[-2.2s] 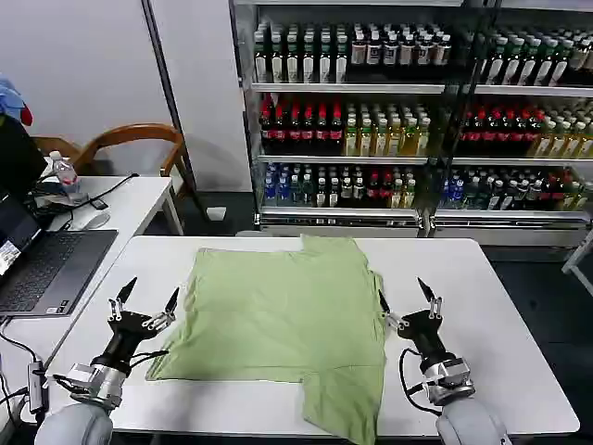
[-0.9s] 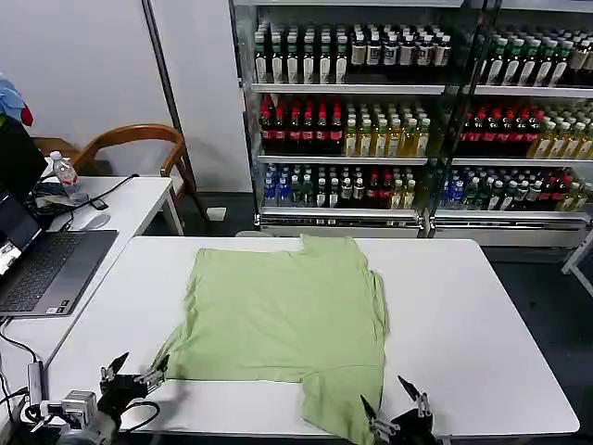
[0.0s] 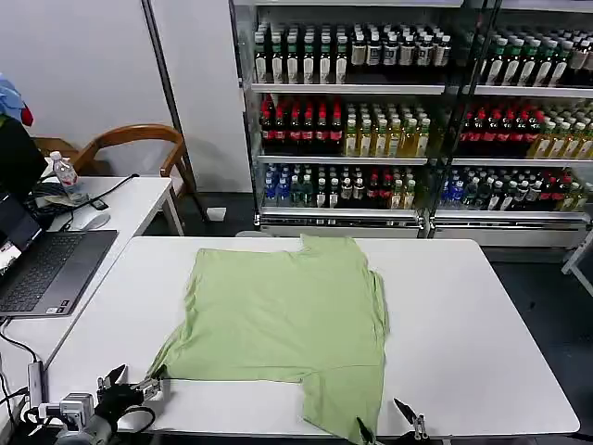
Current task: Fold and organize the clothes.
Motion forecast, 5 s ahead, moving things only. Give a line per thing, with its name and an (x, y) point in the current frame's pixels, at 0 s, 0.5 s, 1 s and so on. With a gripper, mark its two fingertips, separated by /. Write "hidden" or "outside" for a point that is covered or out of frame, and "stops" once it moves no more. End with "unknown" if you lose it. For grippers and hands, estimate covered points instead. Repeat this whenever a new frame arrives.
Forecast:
light green shirt: (287, 322) (287, 322) (287, 320) (286, 315) (285, 306) (285, 300) stops
robot's left gripper: (145, 363)/(147, 363) (149, 364)/(151, 364) (156, 358)/(158, 358) (164, 335)/(165, 336) (165, 312)/(166, 312) (171, 296)/(172, 296) (151, 289)/(181, 287) (144, 288)/(175, 287) (138, 294)/(170, 294) (144, 313)/(177, 314) (149, 334)/(181, 335)
robot's right gripper: (377, 413)/(377, 413) (375, 417)/(375, 417) (368, 404)/(368, 404) (374, 353)/(374, 353) (370, 319)/(370, 319) (370, 304)/(370, 304) (366, 301)/(366, 301) (368, 292)/(369, 292) (361, 296)/(389, 288) (378, 308)/(408, 300) (368, 329)/(398, 320)

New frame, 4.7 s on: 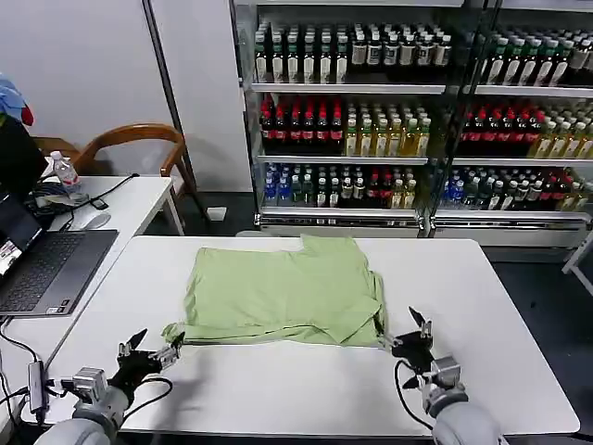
light green shirt: (285, 296) (285, 296) (285, 296) (285, 296) (285, 297) (288, 301) (287, 318) (286, 329) (284, 338) (283, 343) (283, 343)
robot's left gripper: (150, 326)/(182, 328) (151, 337)/(182, 338) (157, 327)/(186, 326) (175, 332)/(177, 332) (181, 337)/(182, 337) (182, 340)/(183, 340) (177, 361)/(178, 361) (164, 384)/(165, 385) (144, 389)/(178, 395) (133, 359)/(170, 367) (126, 317)/(161, 322)
robot's right gripper: (374, 322)/(404, 314) (362, 331)/(392, 322) (357, 335)/(386, 327) (369, 338)/(369, 338) (368, 340)/(368, 340) (373, 346)/(373, 346) (377, 370)/(377, 370) (379, 384)/(379, 384) (366, 407)/(399, 391) (383, 364)/(417, 350) (375, 318)/(407, 307)

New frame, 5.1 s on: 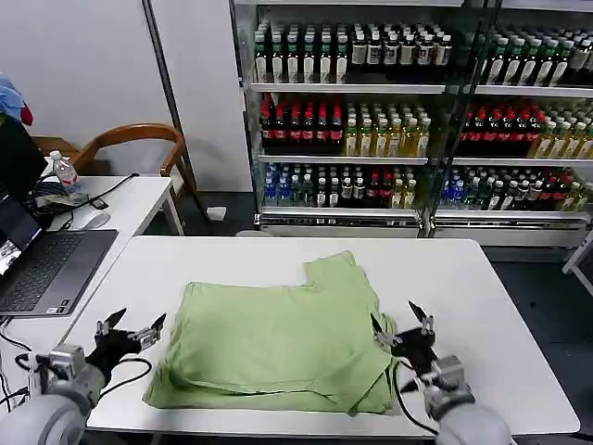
light green shirt: (283, 343) (283, 343) (283, 343) (283, 343) (283, 343) (283, 343) (283, 343) (282, 345) (281, 348) (278, 357) (277, 362)
robot's left gripper: (129, 310)/(163, 314) (149, 288)/(179, 290) (166, 280)/(193, 281) (175, 281)/(201, 283) (177, 280)/(203, 281) (190, 283)/(191, 283) (193, 285)/(194, 285) (188, 282)/(190, 282) (185, 297)/(186, 297) (182, 312)/(183, 312) (176, 320)/(178, 320)
robot's right gripper: (372, 308)/(403, 298) (355, 269)/(383, 262) (342, 249)/(368, 245) (337, 252)/(361, 250) (338, 256)/(362, 254) (344, 255)/(344, 255) (342, 256)/(342, 256) (343, 257)/(343, 257) (355, 275)/(355, 275) (365, 299)/(365, 299) (366, 317)/(366, 317)

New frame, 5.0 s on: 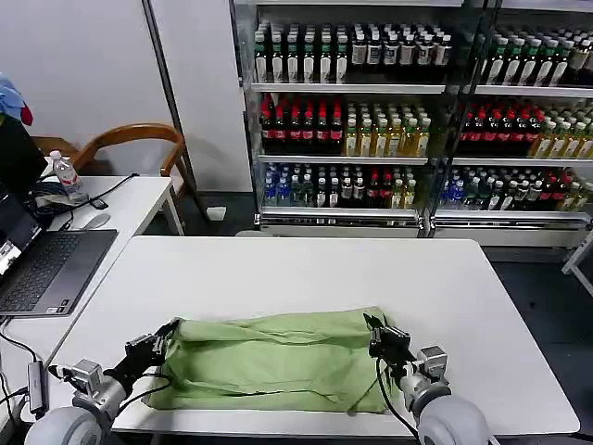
light green shirt: (277, 362) (277, 364) (278, 366) (278, 368) (278, 368) (278, 368) (278, 368) (278, 368) (277, 368) (268, 368) (225, 364)
robot's left gripper: (176, 320)/(178, 320) (176, 329)/(178, 330) (172, 341)/(173, 341) (168, 342)/(170, 342) (151, 347)/(182, 354) (140, 344)/(175, 345) (138, 362)/(173, 357) (161, 368)/(163, 368) (172, 371)/(174, 371) (163, 358)/(164, 358) (100, 335)/(101, 335)
robot's right gripper: (366, 317)/(366, 317) (370, 322)/(370, 322) (372, 329)/(372, 329) (375, 331)/(375, 331) (360, 339)/(390, 331) (375, 332)/(406, 324) (390, 324)/(422, 317) (393, 325)/(425, 318) (397, 324)/(429, 318) (402, 322)/(434, 316) (400, 319)/(433, 312)

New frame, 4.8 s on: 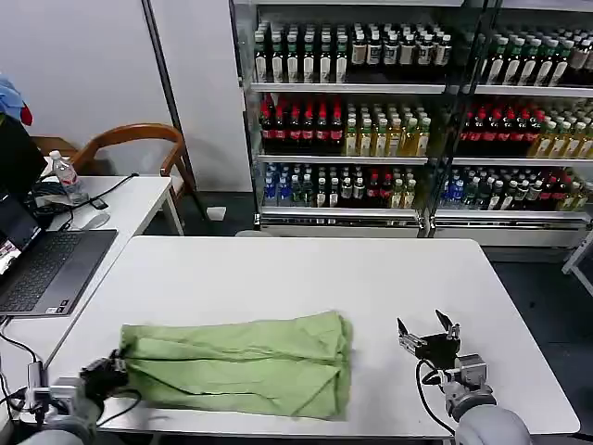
light green shirt: (240, 366) (202, 362) (227, 360) (242, 361) (248, 362) stops
robot's left gripper: (130, 345)/(131, 345) (89, 320)/(91, 320) (177, 312)/(179, 312) (243, 323)/(244, 323) (252, 320)/(274, 325) (263, 311)/(294, 317) (221, 296)/(252, 300) (189, 332)/(221, 331) (181, 347)/(213, 345) (200, 354)/(202, 354) (208, 355)/(209, 355)
robot's right gripper: (400, 319)/(433, 313) (402, 320)/(434, 313) (412, 314)/(446, 307) (420, 313)/(455, 306) (423, 315)/(458, 308) (423, 314)/(458, 308) (420, 308)/(455, 301) (418, 309)/(453, 301) (415, 308)/(450, 300) stops

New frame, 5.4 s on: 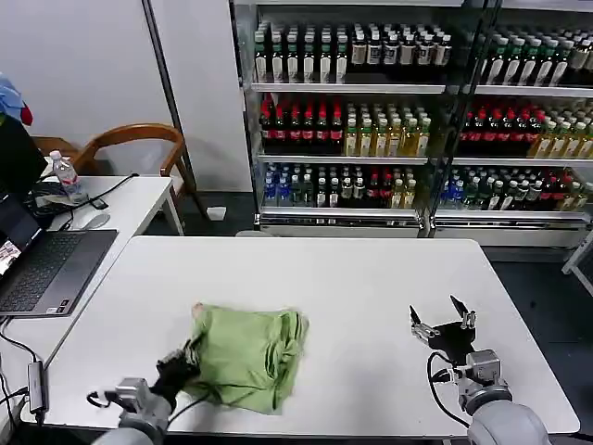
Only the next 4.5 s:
light green shirt: (244, 358) (171, 334) (121, 322) (183, 325) (246, 332) (271, 340) (296, 349) stops
robot's left gripper: (201, 335)/(203, 335) (142, 304)/(144, 304) (93, 277)/(95, 277) (228, 320)/(230, 320) (270, 301)/(302, 307) (313, 306)/(344, 309) (285, 276)/(316, 280) (172, 261)/(206, 267) (140, 266)/(177, 273) (145, 262)/(182, 271)
robot's right gripper: (414, 307)/(448, 299) (413, 303)/(447, 295) (410, 305)/(444, 297) (417, 311)/(452, 303) (429, 306)/(464, 297) (428, 301)/(464, 292) (425, 291)/(460, 282) (402, 294)/(436, 285) (392, 288)/(424, 279) (403, 275)/(436, 267)

